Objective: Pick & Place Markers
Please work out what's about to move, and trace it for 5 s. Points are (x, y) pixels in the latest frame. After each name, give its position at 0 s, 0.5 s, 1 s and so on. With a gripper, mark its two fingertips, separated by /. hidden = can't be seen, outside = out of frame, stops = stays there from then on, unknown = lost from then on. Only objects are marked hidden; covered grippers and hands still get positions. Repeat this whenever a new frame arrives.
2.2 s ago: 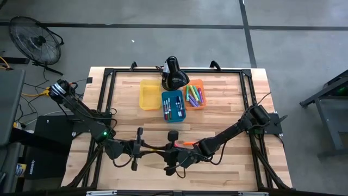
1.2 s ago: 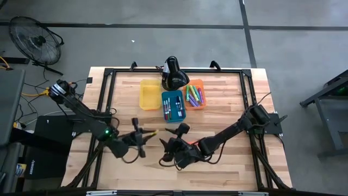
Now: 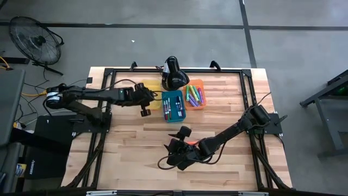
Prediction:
robot's left gripper: (151, 98)/(151, 100) (150, 96)/(152, 101) (151, 103)/(152, 109) (150, 108)/(151, 114) (145, 119)/(145, 126) (142, 126)/(141, 133) (141, 130)/(140, 136) stops
robot's right gripper: (164, 144)/(168, 135) (164, 144)/(168, 135) (171, 145)/(174, 136) (176, 146)/(179, 137) (183, 151)/(185, 142) (191, 152)/(192, 143) (188, 148)/(189, 139) (190, 147)/(190, 138) (191, 147)/(191, 139) (191, 147)/(191, 143) (191, 145)/(191, 144)

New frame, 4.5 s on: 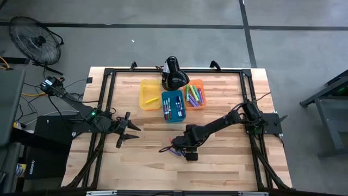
orange highlighter: hidden hidden hidden (166, 137) (153, 133) (148, 130) (145, 127) stops
robot's left gripper: (141, 131)/(139, 137) (141, 131)/(139, 137) (141, 131)/(139, 137) (141, 131)/(139, 137) (139, 127)/(137, 134) (139, 126)/(137, 134) (139, 126)/(137, 133) (139, 125)/(138, 132) (144, 125)/(143, 132) (146, 127)/(146, 131) (146, 129)/(146, 131)
robot's right gripper: (191, 147)/(191, 143) (191, 145)/(191, 144) (186, 139)/(186, 138) (163, 138)/(164, 137) (148, 132)/(149, 131) (142, 129)/(143, 128) (140, 128)/(140, 127) stops

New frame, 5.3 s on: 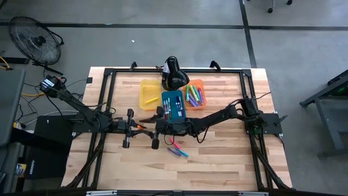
orange highlighter: (143, 128) (140, 120) (143, 102) (146, 94) (149, 97) (153, 100) (155, 102) stops
robot's left gripper: (147, 129)/(146, 131) (147, 119)/(147, 121) (148, 101)/(149, 102) (149, 94)/(150, 96) (152, 97)/(153, 98) (153, 98)/(155, 101) (152, 97)/(153, 101) (150, 113)/(151, 118) (142, 126)/(142, 132) (134, 131)/(135, 137) (134, 131)/(134, 137)
robot's right gripper: (138, 130)/(139, 122) (155, 109)/(163, 102) (168, 114)/(177, 109) (167, 119)/(175, 113) (166, 124)/(174, 117) (166, 128)/(173, 120) (165, 137)/(169, 129) (170, 140)/(175, 133) (171, 145)/(176, 138) stops

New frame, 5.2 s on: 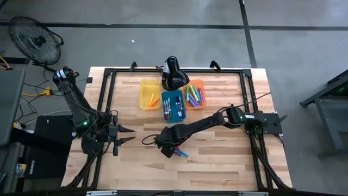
pink highlighter: (175, 143) (176, 143) hidden hidden hidden (146, 136) (142, 138) (141, 140) stops
robot's left gripper: (134, 131)/(134, 137) (134, 132)/(134, 137) (134, 132)/(134, 138) (134, 132)/(134, 137) (134, 131)/(135, 137) (135, 132)/(135, 138) (135, 136)/(134, 143) (142, 137)/(141, 143) (142, 137)/(141, 144) (142, 140)/(142, 143) (142, 141)/(142, 142)
robot's right gripper: (173, 144)/(178, 138) (177, 144)/(178, 142) (177, 144)/(178, 143) (169, 141)/(170, 141) (153, 139)/(154, 138) (145, 135)/(145, 134) (141, 138)/(141, 137) stops

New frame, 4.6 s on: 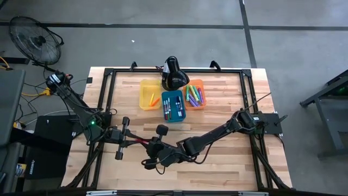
pink highlighter: (142, 142) (142, 141) (141, 137) (143, 126) (146, 113) (147, 102) hidden hidden hidden (152, 87) (152, 87)
robot's left gripper: (142, 141)/(142, 142) (142, 141)/(142, 142) (142, 139)/(142, 141) (143, 124)/(144, 125) (153, 109)/(153, 110) (151, 98)/(151, 99) (152, 94)/(152, 95) (154, 96)/(154, 97) (153, 96)/(153, 98) (149, 95)/(149, 97) (151, 94)/(151, 96)
robot's right gripper: (140, 139)/(140, 139) (140, 141)/(141, 136) (143, 142)/(147, 134) (153, 148)/(158, 140) (156, 149)/(160, 142) (158, 148)/(163, 141) (159, 148)/(163, 141) (159, 148)/(164, 140) (159, 148)/(164, 141) (161, 148)/(165, 141) (172, 149)/(176, 142)

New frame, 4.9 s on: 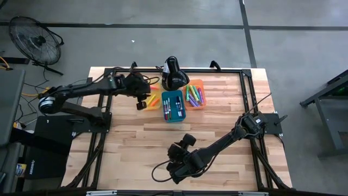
robot's left gripper: (150, 93)/(151, 95) (150, 107)/(150, 110) (148, 128)/(147, 131) (143, 142)/(142, 145) (137, 149)/(136, 152) (135, 153)/(134, 156) (136, 153)/(135, 156) (136, 153)/(135, 156) (136, 153)/(136, 157) (138, 151)/(138, 154) (139, 150)/(139, 153)
robot's right gripper: (170, 149)/(174, 142) (179, 149)/(182, 143) (178, 152)/(181, 145) (179, 152)/(183, 145) (180, 152)/(183, 145) (179, 152)/(183, 146) (179, 154)/(182, 149) (182, 153)/(184, 151) (184, 153)/(184, 153) (178, 146)/(178, 145) (164, 145)/(164, 144)

